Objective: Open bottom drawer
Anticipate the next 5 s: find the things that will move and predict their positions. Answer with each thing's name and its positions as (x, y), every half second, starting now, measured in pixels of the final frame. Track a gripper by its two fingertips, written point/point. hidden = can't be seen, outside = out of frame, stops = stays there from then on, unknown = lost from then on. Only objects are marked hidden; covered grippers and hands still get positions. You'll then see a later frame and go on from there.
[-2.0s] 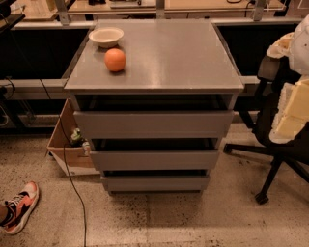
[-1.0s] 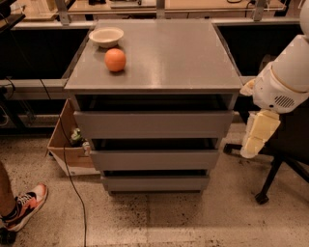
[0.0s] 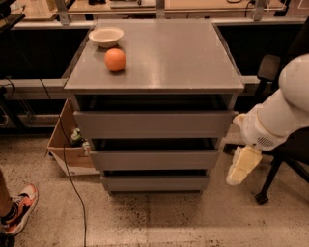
white robot gripper with yellow fingers: (234, 120)/(231, 182) (231, 127)/(225, 188) (225, 138)/(219, 195) (218, 152)/(210, 205) (210, 160)/(200, 210) (209, 158)/(202, 206) (210, 156)/(204, 201) (206, 157)/(202, 201) (203, 165)/(199, 206) (199, 176)/(195, 214) (196, 178)/(190, 216)

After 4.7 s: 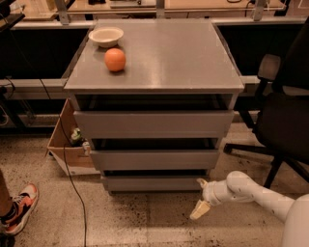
gray bottom drawer: (155, 182) (155, 182) (155, 182) (155, 182) (155, 182) (155, 183) (155, 185) (155, 185) (155, 185) (155, 186) (155, 189)
white robot gripper with yellow fingers: (197, 180)/(192, 218) (195, 178)/(189, 216) (188, 173)/(183, 211) (180, 170)/(178, 206) (177, 172)/(176, 203) (176, 175)/(175, 203) (176, 178)/(177, 208) (177, 178)/(179, 213) (176, 177)/(179, 212) (175, 179)/(176, 208) (173, 186)/(174, 202)

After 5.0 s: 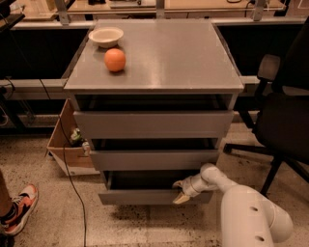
gray bottom drawer: (155, 189) (155, 191) (155, 192) (155, 192) (155, 192) (155, 194) (156, 198) (156, 202) stops
white robot gripper with yellow fingers: (173, 186)/(174, 202) (174, 187)/(178, 210) (176, 189)/(182, 217) (176, 184)/(184, 221) (175, 189)/(182, 223) (176, 197)/(182, 226) (177, 207)/(183, 232) (177, 212)/(185, 238) (177, 208)/(188, 241) (178, 202)/(190, 240) (180, 195)/(192, 239)

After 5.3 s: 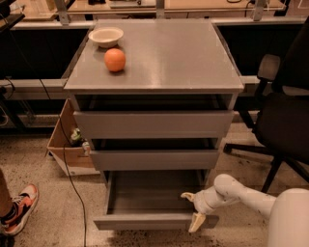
gray bottom drawer: (156, 202) (156, 202) (156, 202) (156, 202) (156, 202) (156, 202) (156, 203) (156, 205) (156, 208) stops
white robot gripper with yellow fingers: (182, 196)/(191, 231) (181, 196)/(186, 219) (178, 197)/(180, 208) (176, 199)/(178, 209) (176, 202)/(177, 212) (172, 203)/(173, 212) (165, 206)/(167, 215) (162, 204)/(164, 219) (164, 194)/(165, 225) (166, 192)/(168, 225) (172, 184)/(176, 223)

